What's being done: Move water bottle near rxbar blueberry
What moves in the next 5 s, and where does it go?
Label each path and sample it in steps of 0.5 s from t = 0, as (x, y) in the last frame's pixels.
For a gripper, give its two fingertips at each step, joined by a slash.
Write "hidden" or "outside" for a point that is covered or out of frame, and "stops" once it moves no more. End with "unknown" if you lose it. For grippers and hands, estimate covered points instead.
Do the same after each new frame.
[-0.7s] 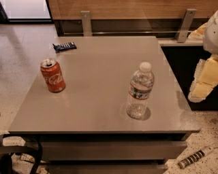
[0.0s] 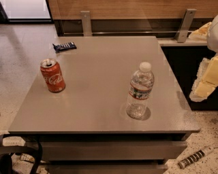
robot gripper: (190, 37)/(193, 99) (187, 45)/(191, 103) (184, 52)/(188, 107) (176, 58)/(176, 109) (170, 60)/(166, 110) (163, 62)/(158, 109) (155, 66)/(149, 102) (147, 69)/(140, 95) (143, 72)/(137, 91) (141, 74)/(136, 89) (140, 74)/(136, 89)

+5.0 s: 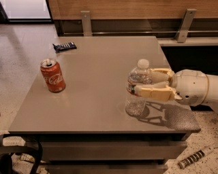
clear plastic water bottle: (138, 89) (146, 64) (154, 39) (143, 25) (128, 15) (108, 16) (98, 18) (93, 21) (90, 23) (88, 28) (85, 31)
robot gripper: (140, 74)/(136, 89) (147, 51)/(143, 63) (155, 28)/(151, 36) (142, 15)/(138, 21) (127, 8)/(123, 14) (107, 9)/(103, 15) (97, 11)/(93, 17) (92, 13)/(88, 19) (88, 15)/(84, 20) (86, 18)/(81, 24) (83, 21)/(79, 27)

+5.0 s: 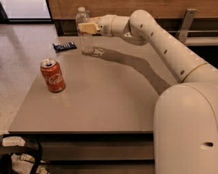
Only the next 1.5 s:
robot gripper: (83, 21)/(79, 27) (83, 23)/(79, 29) (82, 25)/(78, 30) (82, 26)/(78, 32)

